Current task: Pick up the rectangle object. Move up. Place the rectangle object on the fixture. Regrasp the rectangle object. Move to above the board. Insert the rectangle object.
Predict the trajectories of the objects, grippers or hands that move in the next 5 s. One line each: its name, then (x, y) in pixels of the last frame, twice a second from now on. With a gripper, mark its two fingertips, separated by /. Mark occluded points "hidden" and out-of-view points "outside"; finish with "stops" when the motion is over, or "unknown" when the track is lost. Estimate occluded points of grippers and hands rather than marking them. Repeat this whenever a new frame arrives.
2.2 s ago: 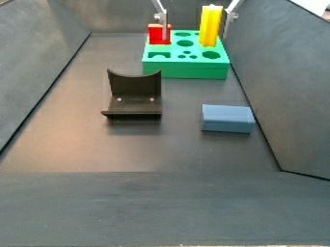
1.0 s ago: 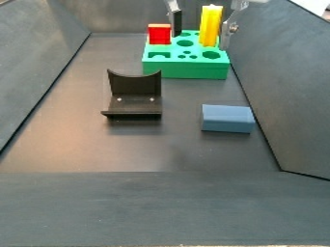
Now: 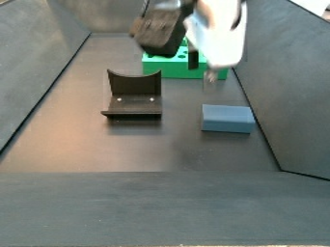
blue rectangular block: (228, 119) (228, 119) (228, 119) (227, 121) (225, 120) (223, 114) (227, 96) (232, 77) (241, 48) (221, 30) (195, 27)
gripper: (193, 70)/(207, 91) (199, 91)/(201, 114) (215, 110)/(211, 134) (215, 116)/(213, 126) (211, 114)/(209, 124) (210, 108)/(208, 119) (213, 91)/(211, 101) (216, 71)/(215, 81) (223, 44)/(222, 52) (200, 28)/(203, 35) (175, 22)/(183, 28)

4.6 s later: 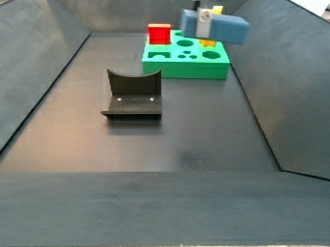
blue rectangular block: (215, 27) (190, 27) (166, 28) (144, 28) (130, 22) (131, 24) (134, 34) (137, 66) (135, 74) (134, 81) (133, 88)
gripper: (196, 27)/(199, 33) (169, 22)/(178, 28) (147, 22)/(160, 28) (128, 31)/(147, 38) (118, 31)/(139, 35) (120, 32)/(142, 31) (124, 43)/(144, 42) (127, 74)/(145, 73) (126, 97)/(142, 97) (115, 98)/(152, 97) (110, 77)/(150, 75)

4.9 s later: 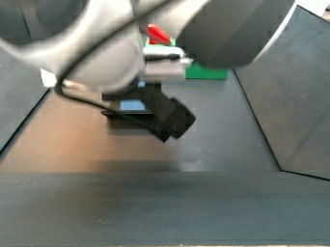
gripper: (110, 81)/(150, 80) (106, 56)/(149, 55) (106, 18)/(149, 15) (108, 9)/(151, 5) (108, 11)/(151, 6) (108, 11)/(152, 7) (108, 9)/(153, 6) (107, 7)/(154, 4) (112, 28)/(156, 23) (117, 60)/(157, 56) (118, 81)/(155, 78)

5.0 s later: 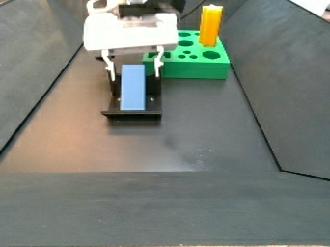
blue rectangular block: (133, 88) (138, 67) (143, 47) (147, 21) hidden hidden hidden hidden hidden (174, 1) (172, 3)
gripper: (118, 81)/(155, 78) (129, 76)/(146, 75) (134, 47)/(153, 46) (138, 9)/(159, 11) outside outside outside outside outside outside outside

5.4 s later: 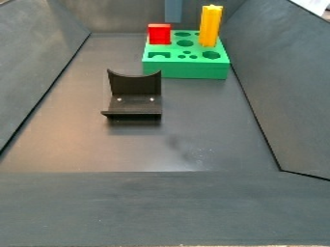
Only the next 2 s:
blue rectangular block: (173, 4) (167, 9) (165, 13) (163, 16) (162, 19)
gripper: outside (160, 1)/(172, 1) (158, 8)/(170, 9) (153, 10)/(165, 11) (156, 13)/(168, 13)

